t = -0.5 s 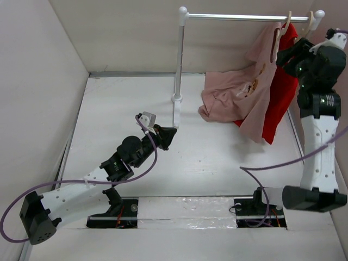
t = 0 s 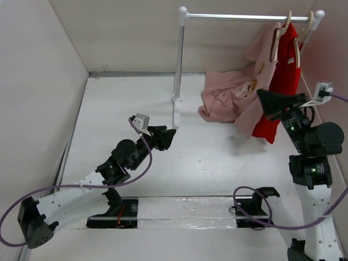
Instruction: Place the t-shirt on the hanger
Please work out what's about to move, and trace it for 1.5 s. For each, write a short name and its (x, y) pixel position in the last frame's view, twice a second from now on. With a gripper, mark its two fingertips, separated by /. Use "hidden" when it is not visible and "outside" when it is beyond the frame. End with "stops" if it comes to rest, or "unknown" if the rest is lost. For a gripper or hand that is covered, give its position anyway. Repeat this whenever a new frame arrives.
robot's left gripper: (167, 126)/(173, 128) (163, 127)/(172, 130) (163, 136)/(171, 138) unknown
robot's right gripper: (258, 88)/(258, 88) (206, 156)/(207, 154) (199, 162)/(199, 162) unknown

